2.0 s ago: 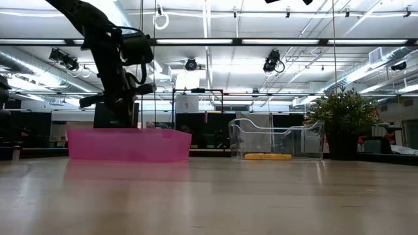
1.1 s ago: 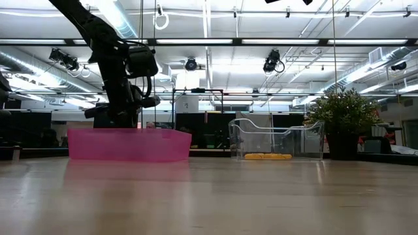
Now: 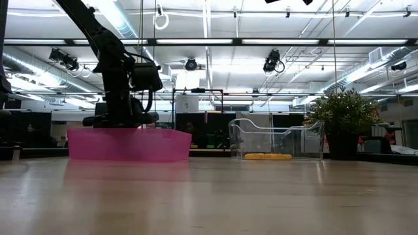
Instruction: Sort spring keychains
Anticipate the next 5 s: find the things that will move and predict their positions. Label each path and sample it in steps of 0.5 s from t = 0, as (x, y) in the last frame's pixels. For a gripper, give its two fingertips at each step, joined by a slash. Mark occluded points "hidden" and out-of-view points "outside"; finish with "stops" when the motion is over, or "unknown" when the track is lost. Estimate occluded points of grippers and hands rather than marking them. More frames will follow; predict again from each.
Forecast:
robot's left gripper: (123, 150)/(128, 150) (122, 150)/(135, 150) (150, 123)/(160, 122) (179, 47)/(184, 42) outside outside outside outside outside outside (99, 1)/(99, 1)

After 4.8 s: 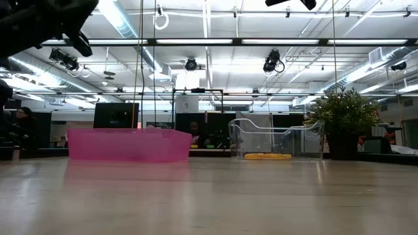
robot's left gripper: outside (105, 30)/(104, 30) (106, 62)/(106, 62) (107, 58)/(107, 57) stops
robot's right gripper: (266, 5)/(267, 5) (267, 6)/(267, 6) (268, 6)/(268, 6) outside outside outside outside outside (337, 25)/(337, 25) (335, 60)/(335, 60) (335, 62)/(335, 63)

